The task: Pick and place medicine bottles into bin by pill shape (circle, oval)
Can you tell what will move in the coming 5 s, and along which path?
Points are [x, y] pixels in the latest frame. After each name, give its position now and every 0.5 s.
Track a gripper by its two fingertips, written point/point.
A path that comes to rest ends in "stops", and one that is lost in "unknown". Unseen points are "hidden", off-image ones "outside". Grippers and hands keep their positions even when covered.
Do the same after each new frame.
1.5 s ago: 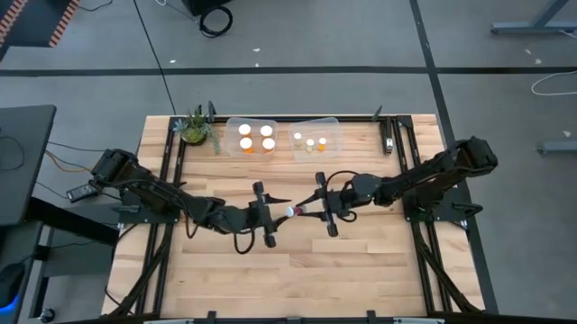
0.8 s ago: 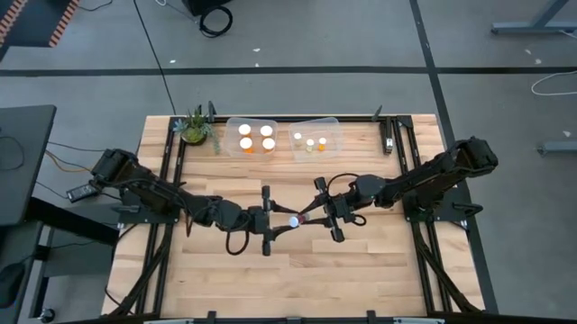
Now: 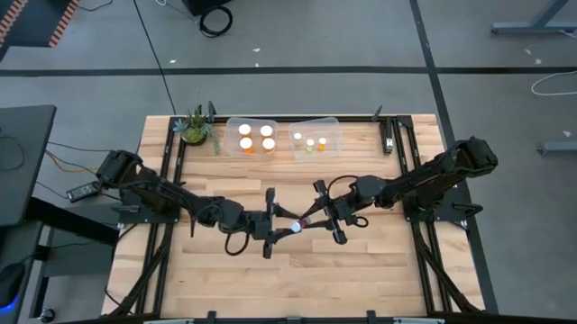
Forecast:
small purple medicine bottle with white cap: [300, 224] [300, 224] [300, 223] [299, 223] [298, 214] [297, 203] stops
robot's left gripper: [302, 219]/[301, 231] [302, 217]/[301, 230] [302, 219]/[302, 227] [302, 219]/[301, 227] [302, 211]/[302, 220] [298, 194]/[299, 201] [303, 197]/[305, 203] [303, 198]/[306, 204] [301, 199]/[304, 209] [299, 201]/[302, 213] [294, 202]/[298, 215]
robot's right gripper: [303, 227]/[299, 219] [303, 227]/[300, 219] [303, 228]/[300, 219] [302, 227]/[298, 216] [311, 219]/[307, 205] [318, 213]/[316, 198] [318, 213]/[316, 198] [318, 213]/[316, 198] [318, 214]/[316, 199] [309, 210]/[308, 197] [302, 209]/[300, 195]

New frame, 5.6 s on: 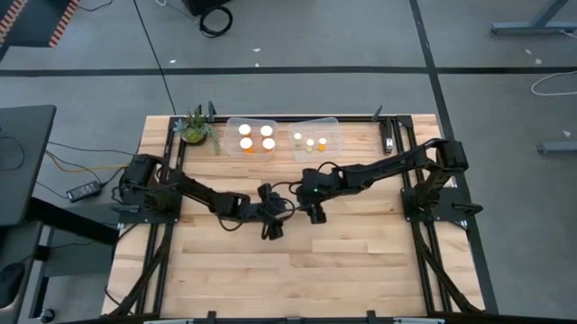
small purple medicine bottle with white cap: [299, 203] hidden hidden hidden hidden hidden hidden hidden [323, 131] stops
robot's right gripper: [300, 211]/[297, 195] [301, 209]/[299, 195] [302, 207]/[301, 196] [302, 205]/[301, 198] [302, 201]/[301, 193] [301, 194]/[300, 186] [304, 181]/[304, 173] [312, 151]/[313, 143] [321, 129]/[324, 122] stops

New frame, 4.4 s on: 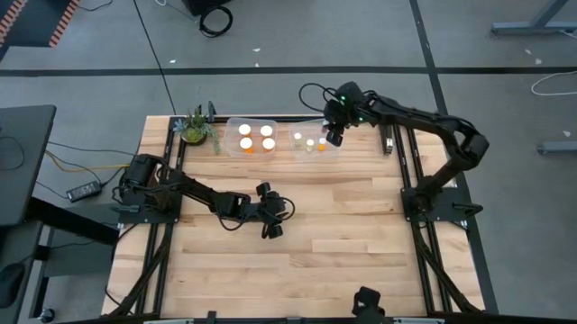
robot's right gripper: [323, 128]/[326, 122] [325, 128]/[328, 121] [326, 133]/[328, 127] [327, 138]/[330, 133] [327, 139]/[330, 133] [327, 139]/[331, 132] [326, 135]/[330, 128] [325, 127]/[329, 120] [330, 141]/[332, 132] [342, 163]/[342, 154] [346, 181]/[346, 175]

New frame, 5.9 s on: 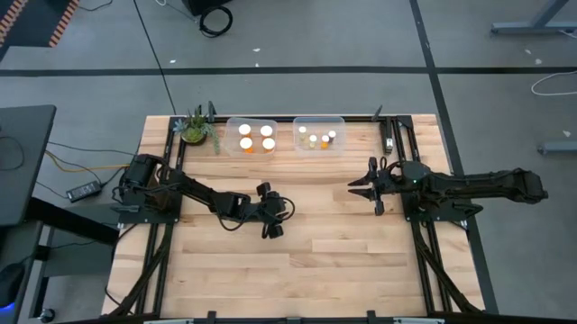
robot's left gripper: [287, 203]/[289, 212] [288, 209]/[290, 219] [283, 205]/[284, 215] [275, 194]/[276, 205] [262, 192]/[264, 203] [245, 188]/[246, 199] [234, 185]/[235, 193] [230, 186]/[230, 186] [224, 185]/[224, 185] [223, 201]/[222, 203] [225, 190]/[225, 191]

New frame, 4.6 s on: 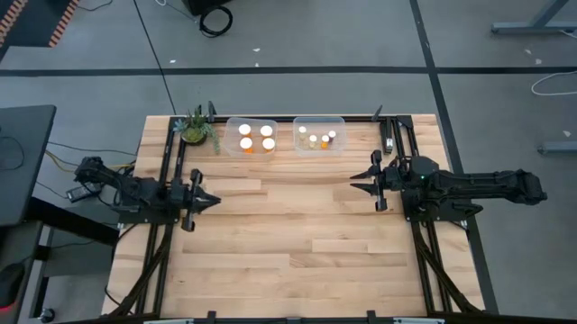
robot's left gripper: [221, 200]/[221, 202] [225, 188]/[225, 189] stops
robot's right gripper: [350, 185]/[350, 179] [350, 185]/[350, 179] [350, 185]/[350, 179] [350, 184]/[350, 178] [350, 192]/[349, 186] [353, 186]/[352, 180] [362, 184]/[361, 178] [367, 183]/[366, 178] [362, 188]/[361, 182] [359, 196]/[357, 190] [358, 196]/[357, 190]

